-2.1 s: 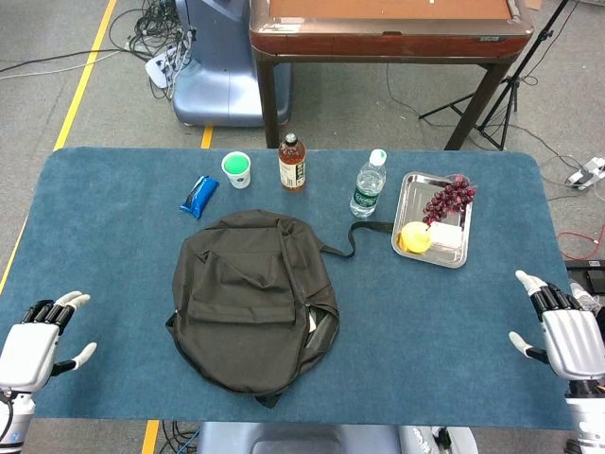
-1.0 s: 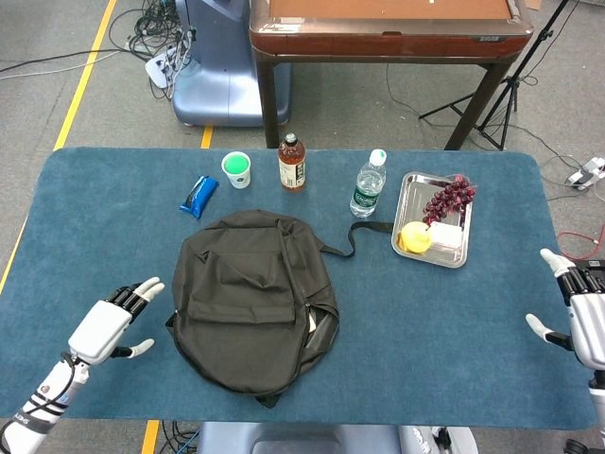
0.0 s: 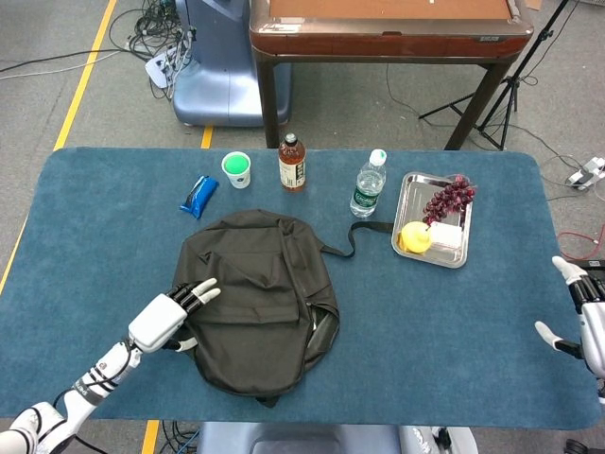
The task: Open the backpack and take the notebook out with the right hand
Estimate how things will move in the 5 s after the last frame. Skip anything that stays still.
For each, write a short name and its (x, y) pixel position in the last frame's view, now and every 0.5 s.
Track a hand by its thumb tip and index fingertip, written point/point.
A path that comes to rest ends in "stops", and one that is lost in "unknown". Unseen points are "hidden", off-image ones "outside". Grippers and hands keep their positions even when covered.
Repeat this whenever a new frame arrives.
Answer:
left robot hand: (197, 340)/(220, 290) (208, 326)/(226, 299) (205, 308)/(217, 292) (195, 289)/(203, 274) (187, 270)/(195, 260) (182, 262)/(189, 253) (182, 264)/(189, 254) (183, 265)/(189, 256) stops
right robot hand: (536, 323)/(553, 258) (543, 325)/(562, 260) (530, 328)/(544, 263) (496, 336)/(495, 272) (426, 362)/(399, 305) (376, 378)/(337, 328) (331, 372)/(289, 330) (306, 360)/(265, 323) (290, 350)/(250, 315) (281, 349)/(242, 314) (279, 350)/(240, 316)

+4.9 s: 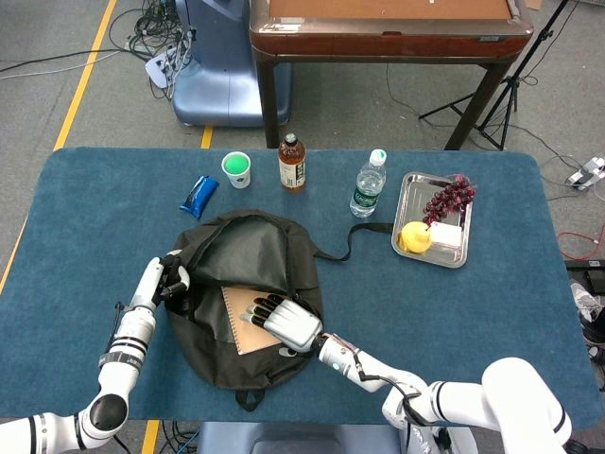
brown spiral notebook: (260, 315) (260, 315) (258, 314) (255, 310) (252, 305) (253, 302) (253, 303) (266, 310) (313, 303) (356, 273) (344, 269)
left robot hand: (181, 268)/(187, 259) (180, 269)/(186, 261) (180, 271)/(185, 262) (180, 271)/(185, 263) (180, 271)/(185, 263) (181, 271)/(185, 263) (180, 269)/(185, 261) (178, 271)/(184, 263) (178, 277)/(185, 266) stops
right robot hand: (280, 351)/(240, 317) (278, 347)/(240, 313) (275, 344)/(239, 312) (268, 340)/(235, 312) (262, 330)/(238, 311) (259, 323)/(249, 313) (259, 318)/(251, 309) (277, 313)/(268, 306) (330, 286)/(317, 279) (371, 249)/(359, 241) (351, 243)/(341, 236)

